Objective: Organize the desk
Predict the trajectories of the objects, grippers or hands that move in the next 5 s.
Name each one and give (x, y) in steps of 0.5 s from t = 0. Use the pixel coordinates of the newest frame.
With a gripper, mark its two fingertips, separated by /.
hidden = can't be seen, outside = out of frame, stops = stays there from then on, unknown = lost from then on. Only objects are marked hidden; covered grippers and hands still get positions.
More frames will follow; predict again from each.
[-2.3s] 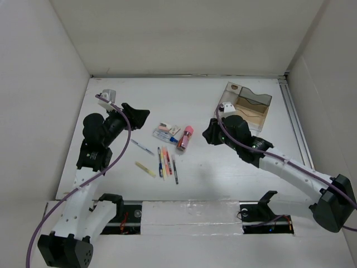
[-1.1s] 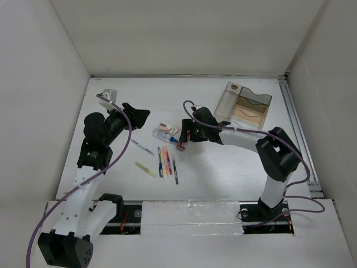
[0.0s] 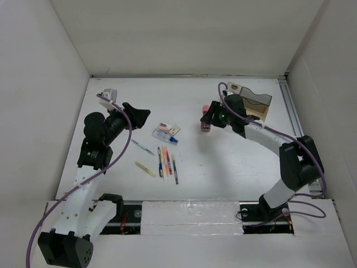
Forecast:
pink-capped tube: (206, 118) (232, 94) (224, 105) stops
clear bottle with blue cap: (165, 137) (165, 137) (165, 137) (165, 136) (165, 137) (162, 139) (163, 135) (190, 115) (250, 101) (253, 93) (261, 94)
robot's left gripper: (140, 110)/(149, 110) (141, 109)/(149, 110) (141, 109)/(149, 110) (133, 109)/(141, 108) (127, 110)/(135, 108) (127, 110)/(135, 108) stops
robot's right gripper: (201, 120)/(208, 122) (227, 94)/(234, 98) (226, 96)/(229, 98) (170, 128)/(178, 124) (162, 139)/(170, 133) (162, 144)/(167, 140) (163, 143)/(167, 140) (189, 107)/(194, 106) (246, 101)/(249, 105) (248, 93)/(247, 98) (257, 94)/(255, 98)

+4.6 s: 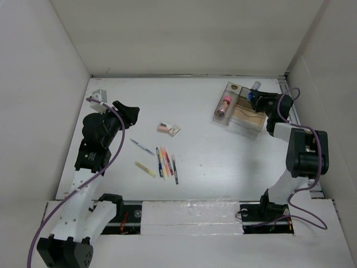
clear bottle with blue cap: (254, 91) (264, 95) (267, 96) (259, 98) (258, 100) (255, 95) (253, 95) stops
robot's right gripper: (251, 90)/(250, 95) (261, 94)/(258, 98) (265, 95)/(261, 99) (256, 95)/(253, 100) (257, 98)/(254, 102) (261, 93)/(256, 99) (260, 87)/(257, 91) (232, 80)/(232, 80) (173, 113)/(184, 109) (177, 134)/(188, 126) (172, 136)/(181, 127)

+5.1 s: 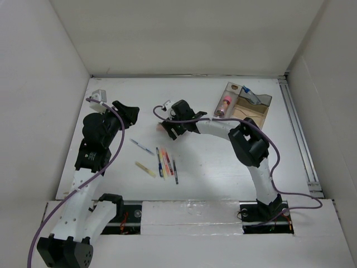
small white box: (175, 130) hidden hidden hidden (243, 116) stops
pink mini stapler: (163, 127) (163, 126) (163, 126) (163, 126) (163, 126) (163, 126) (163, 126) (162, 126) (166, 126) (197, 124) (255, 114)
robot's right gripper: (170, 136)/(179, 127) (172, 136)/(179, 130) (220, 101)/(230, 102) (243, 104)/(254, 109) (231, 105)/(235, 106) (173, 118)/(185, 115) (159, 134)/(170, 127) (160, 132)/(171, 124) (159, 127)/(163, 124) (190, 110)/(194, 109) (252, 110)/(256, 113)

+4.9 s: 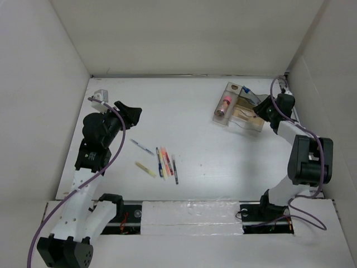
pink mini stapler: (255, 114) (252, 114) (248, 112) stops
black pen: (175, 170) (175, 170) (175, 170) (175, 170) (175, 170) (175, 170) (175, 170) (176, 169) (179, 167) (202, 144) (237, 126)
orange highlighter: (166, 161) (166, 161) (166, 161) (166, 161) (166, 161) (166, 161) (166, 161) (166, 161) (158, 164) (156, 165) (156, 165)
slim yellow highlighter: (163, 166) (163, 166) (163, 166) (163, 166) (163, 166) (163, 166) (163, 166) (163, 166) (157, 168) stops
dark blue pen: (160, 162) (160, 162) (160, 162) (160, 162) (160, 162) (160, 162) (160, 162) (160, 162) (153, 167) (150, 168) (150, 168)
light blue pen: (142, 147) (142, 147) (142, 147) (142, 147) (142, 147) (142, 147) (142, 147) (142, 147) (136, 149) (130, 151) (131, 151)
thick yellow highlighter: (146, 169) (146, 169) (146, 169) (146, 169) (146, 169) (146, 169) (146, 169) (146, 169) (144, 171) (141, 174) (139, 177)
robot's left gripper: (132, 110)/(140, 108) (132, 110)/(140, 108) (132, 110)/(140, 108) (132, 110)/(140, 108) (133, 109)/(140, 108) (139, 110)/(140, 109) stops
robot's right gripper: (253, 108)/(257, 111) (250, 109)/(254, 112) (246, 104)/(254, 109) (241, 104)/(241, 104) (195, 110)/(195, 110) (184, 147)/(188, 145) (177, 168)/(181, 166) (175, 172)/(178, 169) (177, 169)/(178, 169) (202, 143)/(202, 142) (237, 123)/(238, 124)

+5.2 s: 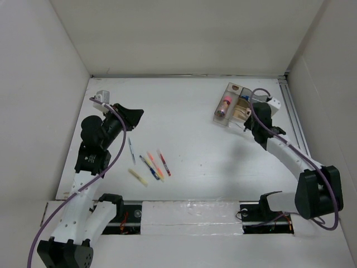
black pen: (252, 118) (254, 114) (250, 115) (248, 118) (249, 122) (251, 126) stops
red pen: (164, 162) (164, 162) (164, 162) (164, 162) (164, 162) (164, 162) (164, 162) (164, 162) (164, 162) (172, 154) (203, 125)
robot's left gripper: (140, 110)/(142, 110) (143, 112)/(145, 112) (144, 112)/(146, 112) (146, 113)/(148, 113) (146, 113)/(149, 113) (146, 114)/(149, 114) (145, 115)/(148, 115) (141, 118)/(143, 117) stops
robot's right gripper: (250, 121)/(250, 121) (254, 112)/(254, 113) (247, 117)/(247, 117) (242, 125)/(242, 125) (253, 125)/(253, 126) (255, 112)/(254, 116) (204, 124)/(204, 124) (162, 160)/(166, 157) (161, 161)/(167, 158) (164, 160)/(164, 160) (205, 118)/(205, 118)

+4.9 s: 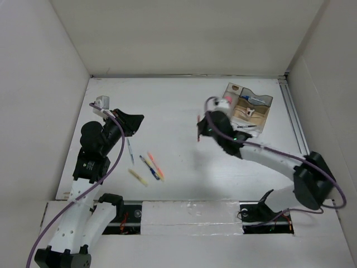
red pen: (199, 126) (236, 115) (242, 118) (246, 119) (245, 120) (245, 120) (244, 121) (244, 121) hidden hidden hidden
robot's left gripper: (141, 115)/(143, 115) (143, 115)/(145, 115) (144, 115)/(146, 115) (144, 115)/(146, 114) (144, 115)/(146, 115) (144, 115)/(146, 115) (151, 115)/(152, 115) (188, 99)/(192, 99) (244, 119)/(249, 123) (241, 114)/(247, 120) (243, 120)/(248, 126)
robot's right gripper: (199, 124)/(199, 124) (235, 116)/(235, 116) (240, 119)/(240, 119) (247, 117)/(247, 118) (249, 115)/(247, 122) (255, 107)/(255, 108) (253, 112)/(253, 112) (262, 93)/(267, 96) (297, 111)/(297, 111) (279, 108)/(282, 110) (276, 108)/(278, 110)

